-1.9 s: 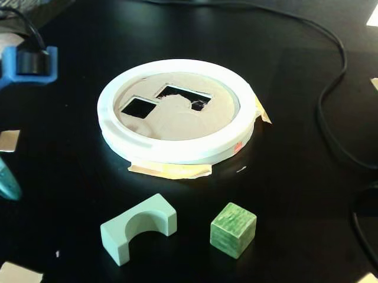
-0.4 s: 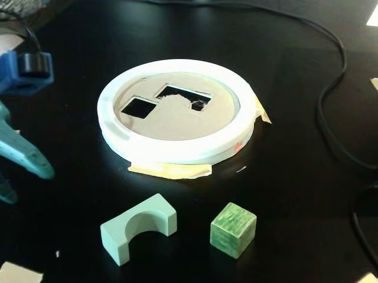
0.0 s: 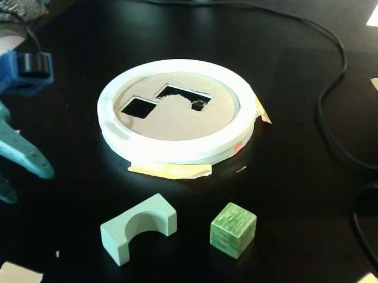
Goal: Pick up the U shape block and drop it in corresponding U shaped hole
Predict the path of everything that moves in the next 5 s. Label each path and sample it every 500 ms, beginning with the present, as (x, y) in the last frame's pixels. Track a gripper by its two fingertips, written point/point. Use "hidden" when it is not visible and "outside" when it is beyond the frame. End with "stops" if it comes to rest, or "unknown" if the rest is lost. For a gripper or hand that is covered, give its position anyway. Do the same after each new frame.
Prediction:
mint green U-shaped block: (138, 227) (138, 227) (138, 227) (138, 227) (138, 227) (138, 227) (138, 227) (138, 226) (136, 222) (121, 210) (114, 201)
gripper: (20, 179)/outside (20, 179)/outside (20, 178)/outside (21, 171)/outside (35, 113)/outside (84, 125)/(23, 98) (117, 154)/(60, 100) (124, 175)/(68, 114) (119, 189)/(76, 138) (119, 197)/(103, 177) (119, 195)/(117, 193)

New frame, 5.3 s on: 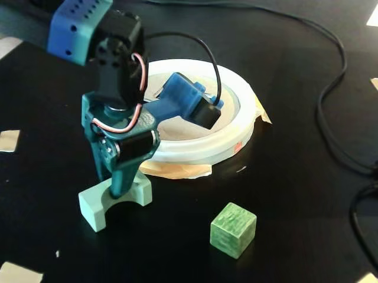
mint green U-shaped block: (115, 198) (96, 111) (148, 33) (181, 35) (180, 54) (180, 69) (182, 83) (183, 94) stops
gripper: (116, 195)/(115, 193) (104, 117)/(103, 116) (148, 27)/(147, 26) (187, 35)/(187, 33) (178, 53)/(178, 51) (172, 77)/(172, 75) (172, 77)/(173, 75) (173, 78)/(178, 52) (178, 73)/(173, 50) (189, 93)/(152, 95) (46, 87)/(9, 100)

